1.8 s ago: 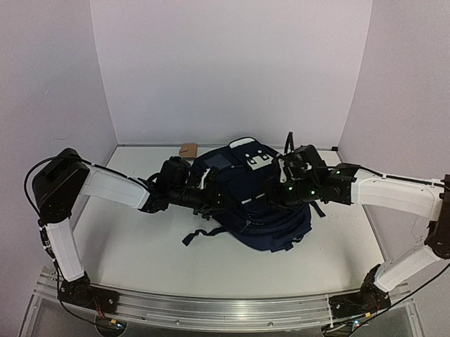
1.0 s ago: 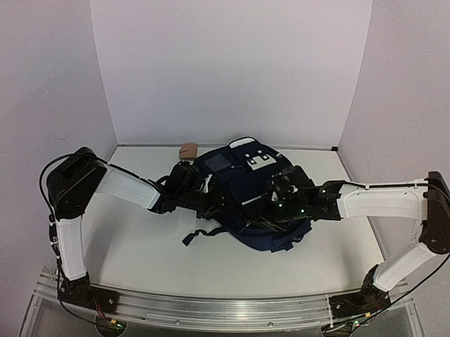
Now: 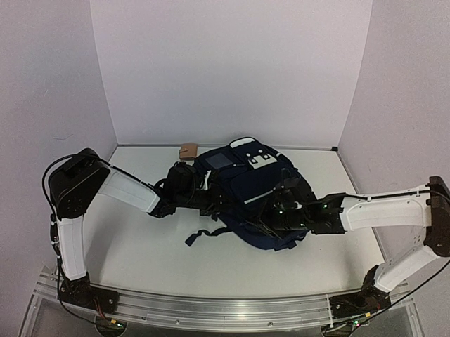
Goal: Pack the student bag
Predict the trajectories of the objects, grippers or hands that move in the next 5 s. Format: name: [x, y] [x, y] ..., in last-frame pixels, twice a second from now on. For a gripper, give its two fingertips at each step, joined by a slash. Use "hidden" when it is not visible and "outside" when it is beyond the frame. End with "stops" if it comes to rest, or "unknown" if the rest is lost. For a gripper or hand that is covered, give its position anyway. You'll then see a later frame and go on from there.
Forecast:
navy blue backpack: [254, 194] [254, 194] [254, 194] [254, 194] [254, 194] [252, 194] [247, 197] [230, 197] [220, 194] stops
left gripper: [233, 201]/[231, 206] [233, 201]/[231, 206] [233, 201]/[231, 206] [233, 201]/[231, 206] [232, 201]/[230, 206] [228, 201]/[226, 206] [222, 201]/[220, 206] [202, 203]/[200, 208] [176, 196]/[174, 200] [209, 188]/[203, 196] [244, 200]/[235, 208]
right gripper: [249, 220]/[259, 228] [210, 216]/[216, 225] [204, 215]/[209, 224] [199, 214]/[203, 222] [195, 214]/[198, 221] [209, 212]/[212, 217] [224, 213]/[226, 218] [243, 215]/[245, 220] [256, 205]/[258, 210] [259, 204]/[260, 209] [261, 205]/[263, 209]

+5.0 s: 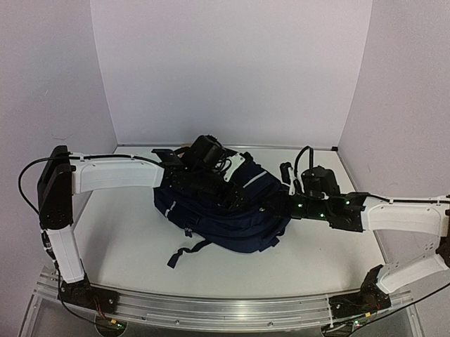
navy blue backpack: [221, 197] [223, 198] [227, 200] [217, 201] [214, 200] [213, 200] [210, 201] [208, 202] [206, 203] [203, 204] [202, 206]
left gripper: [246, 201]/[237, 209] [243, 210]/[237, 213] [238, 205]/[233, 208] [217, 200]/[212, 202] [213, 197]/[209, 199] [213, 196]/[209, 198] [208, 203]/[204, 205] [204, 210]/[199, 212] [201, 215]/[196, 217] [225, 207]/[220, 209] [225, 206]/[220, 209]
right gripper: [262, 205]/[263, 209] [266, 206]/[267, 211] [271, 202]/[271, 207] [246, 207]/[249, 209] [235, 211]/[238, 214] [230, 214]/[232, 218] [240, 209]/[241, 214] [249, 205]/[250, 209] [256, 201]/[258, 205] stops

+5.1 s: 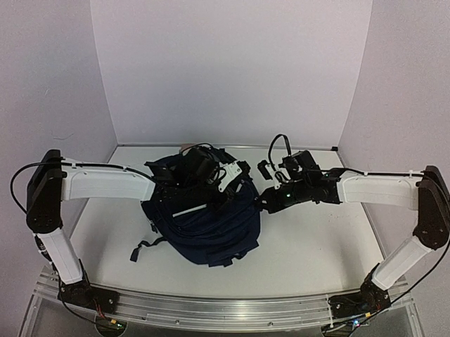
navy blue backpack: [202, 207] [202, 211] [199, 214] [195, 218] [192, 222] [191, 222] [193, 220] [194, 217] [195, 214] [195, 213] [199, 212]
left gripper: [223, 207]/[218, 210] [217, 206]/[212, 209] [212, 210]/[207, 213] [211, 212]/[206, 214] [213, 212]/[208, 215] [213, 213]/[210, 215] [220, 211]/[217, 213] [227, 210]/[224, 211] [216, 198]/[210, 201] [179, 190]/[172, 196] [164, 201]/[159, 207]
right gripper: [256, 201]/[257, 204] [254, 190]/[255, 194] [243, 183]/[245, 187] [241, 176]/[243, 179] [242, 180]/[243, 183] [228, 207]/[230, 211] [231, 208]/[233, 212] [234, 209]/[237, 213] [235, 209]/[237, 213] [233, 208]/[235, 212] [229, 210]/[231, 215]

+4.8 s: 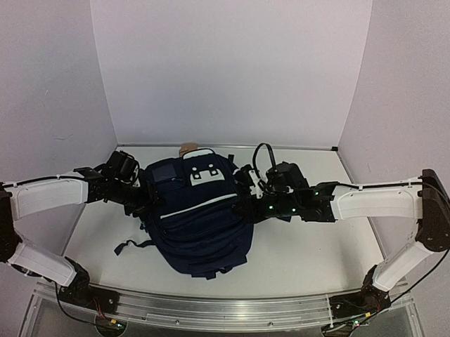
navy blue backpack: [195, 213] [205, 212] [211, 211] [205, 218] [198, 226] [191, 230] [182, 232] stops
tan leather wallet: [188, 152] [188, 152] [188, 152] [188, 152] [188, 152] [188, 152] [188, 152] [188, 152] [189, 152] [191, 150] [211, 154]
left gripper: [160, 201]/[155, 209] [168, 199]/[165, 205] [175, 199]/[172, 204] [166, 200]/[159, 208] [156, 201]/[147, 212] [158, 177]/[147, 189] [170, 132]/[157, 142] [181, 142]/[170, 150] [186, 150]/[176, 158] [184, 152]/[181, 155] [205, 152]/[203, 155]
right gripper: [233, 208]/[235, 212] [223, 214]/[225, 219] [191, 226]/[193, 231] [203, 202]/[205, 209] [216, 178]/[218, 188] [213, 172]/[216, 182] [198, 183]/[201, 191] [208, 176]/[215, 185] [217, 172]/[226, 182] [224, 181]/[232, 190] [239, 177]/[248, 187]

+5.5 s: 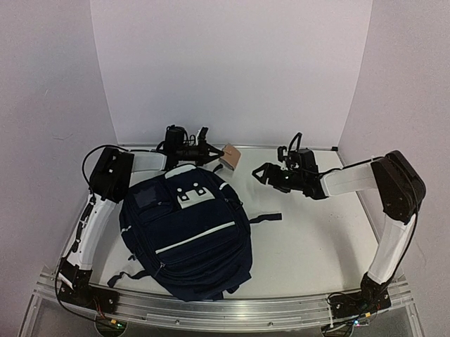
navy blue backpack: [186, 232] [186, 232] [186, 232] [186, 232] [186, 232] [186, 232] [186, 229] [184, 217] [184, 213] stops
tan leather wallet: [230, 157] [240, 149] [247, 149] [252, 155] [273, 162] [284, 172] [285, 176] [268, 186] [240, 197] [217, 201] [211, 194]
left gripper: [224, 152]/[223, 154] [232, 144]/[231, 147] [238, 146]/[237, 149] [238, 153]/[234, 159] [232, 209]/[220, 217] [220, 244]/[205, 251] [208, 235]/[201, 239] [208, 196]/[204, 198] [209, 180]/[205, 183] [209, 179]/[205, 182] [209, 175]/[206, 178]
right gripper: [252, 173]/[263, 183] [254, 156]/[261, 168] [255, 150]/[259, 158] [260, 153]/[261, 157] [278, 160]/[280, 163] [289, 170]/[290, 173] [290, 173]/[291, 176] [275, 182]/[276, 185] [247, 191]/[248, 194] [224, 195]/[225, 198] [218, 184]/[219, 188]

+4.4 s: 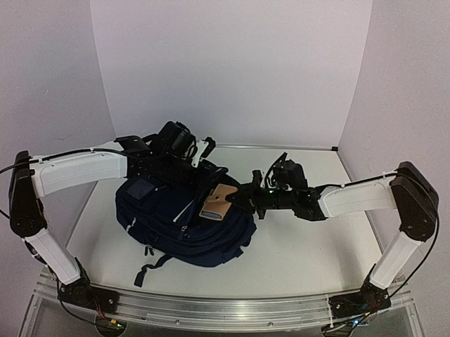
navy blue backpack: [185, 214] [184, 213] [184, 212] [186, 207] [184, 205] [184, 205] [184, 205] [185, 204] [185, 202] [187, 200] [189, 199]
tan leather wallet: [219, 202] [212, 196] [207, 190] hidden hidden hidden hidden hidden hidden hidden hidden
left gripper: [209, 180]/[205, 183] [209, 176]/[206, 179] [213, 171]/[210, 175] [215, 169]/[211, 175] [178, 183]/[167, 193] [176, 192]/[167, 200] [174, 201]/[167, 207] [174, 201]/[168, 205] [175, 195]/[169, 199] [196, 202]/[191, 205] [221, 212]/[216, 215]
right gripper: [225, 197]/[226, 199] [219, 186]/[221, 190] [217, 179]/[218, 184] [221, 188]/[223, 198] [199, 218]/[204, 230] [195, 218]/[199, 227] [191, 218]/[194, 224] [202, 213]/[204, 218] [222, 205]/[225, 209] [233, 195]/[235, 199] [238, 185]/[240, 189]

